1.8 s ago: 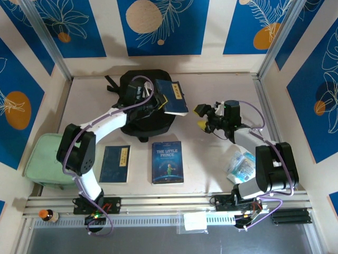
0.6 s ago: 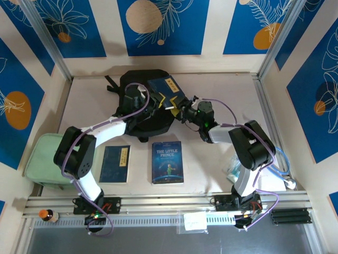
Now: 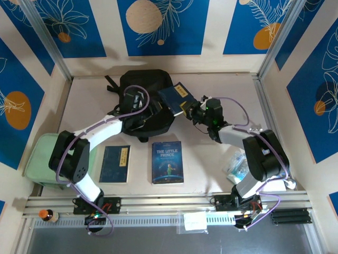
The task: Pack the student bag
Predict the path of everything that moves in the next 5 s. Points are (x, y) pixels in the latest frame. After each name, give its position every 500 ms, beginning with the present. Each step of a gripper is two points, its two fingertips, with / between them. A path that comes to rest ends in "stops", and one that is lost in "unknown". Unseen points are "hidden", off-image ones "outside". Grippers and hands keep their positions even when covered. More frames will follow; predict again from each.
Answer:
black backpack: (147, 104) (151, 104) (153, 104) (155, 104) (156, 104) (157, 104) stops
dark blue book with yellow label: (177, 99) (195, 100) (204, 102) (208, 104) (212, 106) (212, 109) (211, 112) (211, 115) (196, 114) (178, 111) (167, 104)
robot's left gripper: (149, 115)/(159, 108) (166, 124)/(177, 120) (181, 119)/(191, 117) (158, 112)/(168, 121) (154, 123)/(159, 134) (155, 124)/(158, 131) (158, 119)/(158, 119) (150, 103)/(151, 103) (154, 102)/(154, 102) (156, 100)/(156, 101) (157, 99)/(157, 99)
robot's right gripper: (182, 105)/(182, 106) (199, 106)/(200, 107) (209, 112)/(209, 113) (214, 113)/(215, 114) (214, 114)/(215, 115) (214, 115)/(215, 116) (214, 116)/(215, 117) (217, 119)/(217, 119) (199, 124)/(199, 125) (184, 118)/(185, 119) (173, 107)/(173, 108)

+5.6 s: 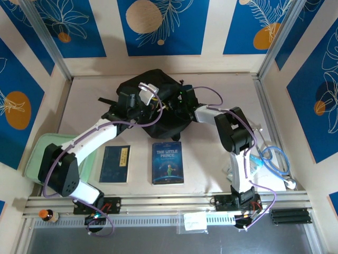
The Little Prince book: (167, 163) (167, 163) (167, 163) (167, 163) (175, 160) (188, 156) (199, 153) (200, 153) (208, 150) (204, 150) (202, 150)
robot's left gripper: (157, 100)/(157, 100) (157, 102)/(157, 102) (153, 99)/(166, 105) (141, 99)/(158, 103) (137, 100)/(154, 102) (139, 99)/(156, 101) (161, 107)/(177, 110) (173, 120)/(188, 120) (190, 130)/(201, 131) (187, 142)/(194, 142) (188, 143)/(194, 144)
robot's right gripper: (163, 101)/(164, 104) (168, 105)/(173, 113) (189, 112)/(198, 120) (182, 142)/(197, 143) (175, 154)/(189, 151) (195, 147)/(209, 148) (202, 138)/(215, 142) (205, 140)/(215, 143) (217, 140)/(223, 144) (216, 144)/(219, 147) (215, 144)/(218, 147)

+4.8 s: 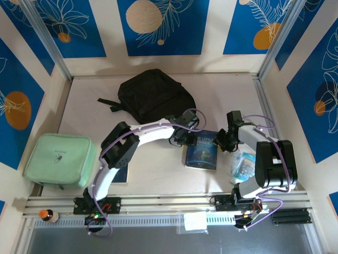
The Little Prince book: (202, 150) (201, 150) (205, 147) (203, 141) (194, 130) (180, 111) (160, 95) (155, 88) (155, 88) (164, 90) (187, 96)
robot's left gripper: (187, 143)/(193, 144) (188, 143)/(195, 144) (194, 139)/(200, 140) (200, 134)/(204, 134) (193, 130)/(194, 130) (173, 105)/(175, 105) (148, 94)/(149, 93) (146, 87)/(147, 86) (147, 88)/(147, 87) (145, 92)/(149, 86) (146, 106)/(160, 106)
robot's right gripper: (215, 144)/(218, 147) (215, 145)/(218, 147) (218, 144)/(220, 147) (214, 141)/(216, 144) (210, 135)/(213, 139) (204, 117)/(211, 126) (187, 104)/(189, 116) (171, 97)/(171, 110) (166, 94)/(165, 103) (172, 96)/(172, 97) (197, 100)/(197, 100)

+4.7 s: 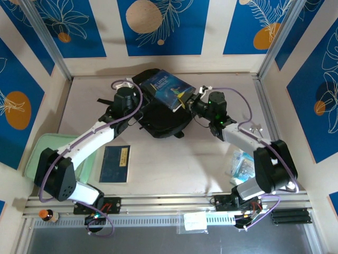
The Little Prince book: (169, 91) (196, 99) (205, 106) (210, 110) (209, 110) (208, 110) (209, 110) (207, 110) (195, 111) (184, 113) (173, 112)
robot's left gripper: (144, 95)/(152, 88) (153, 112)/(167, 117) (167, 121)/(173, 129) (169, 125)/(171, 128) (169, 124)/(170, 126) (168, 123)/(170, 126) (165, 120)/(167, 124) (165, 118)/(165, 118) (163, 104)/(163, 104) stops
robot's right gripper: (179, 96)/(179, 97) (204, 104)/(205, 105) (211, 112)/(211, 113) (215, 113)/(216, 114) (214, 114)/(215, 115) (214, 113)/(214, 114) (214, 113)/(215, 114) (218, 112)/(219, 113) (222, 116)/(223, 117) (199, 121)/(200, 122) (186, 113)/(187, 114)

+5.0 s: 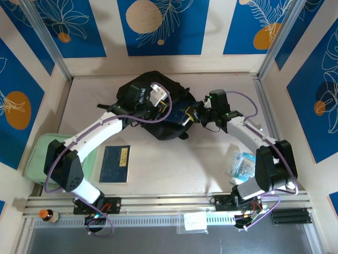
The Little Prince book: (174, 112) (164, 107) (161, 107) (160, 105) (157, 103) (157, 103) hidden hidden hidden hidden hidden
dark blue book with yellow label: (115, 164) (115, 164) (115, 164) (115, 164) (115, 164) (115, 164) (115, 164) (115, 164) (118, 161) (124, 148) (124, 148)
robot's left gripper: (164, 105)/(164, 105) (165, 106)/(165, 106) (165, 106)/(165, 106) (165, 106)/(165, 106) (165, 105)/(165, 105) (164, 106)/(168, 110) (134, 120)/(152, 125) (122, 155)/(140, 152) (126, 152)/(142, 144) (125, 135)/(139, 126) (106, 144)/(121, 135)
robot's right gripper: (187, 113)/(187, 114) (177, 110)/(178, 111) (175, 110)/(178, 115) (175, 111)/(176, 112) (173, 109)/(177, 114) (196, 108)/(203, 115) (198, 109)/(210, 116) (188, 106)/(201, 112) (187, 106)/(200, 111) (174, 108)/(187, 111) (137, 129)/(147, 126)

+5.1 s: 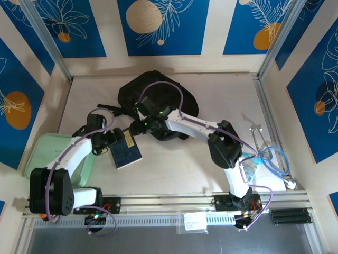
dark blue book with yellow label: (124, 148) (124, 148) (124, 148) (124, 148) (127, 145) (129, 141) (126, 134) (129, 117) (149, 94) (155, 87) (167, 86)
robot's left gripper: (106, 147)/(121, 137) (109, 151)/(119, 145) (110, 153)/(120, 147) (111, 154)/(122, 147) (114, 151)/(122, 146) (120, 143)/(125, 139) (121, 142)/(121, 142) (118, 117)/(119, 116) (144, 95)/(144, 94) (151, 91)/(151, 90) (152, 93)/(152, 92)
robot's right gripper: (135, 131)/(144, 128) (132, 138)/(137, 136) (135, 142)/(137, 141) (135, 142)/(137, 141) (137, 140)/(138, 140) (139, 138)/(140, 138) (139, 138)/(140, 137) (153, 111)/(163, 114) (171, 104)/(176, 115) (169, 95)/(170, 107) (166, 93)/(166, 98)

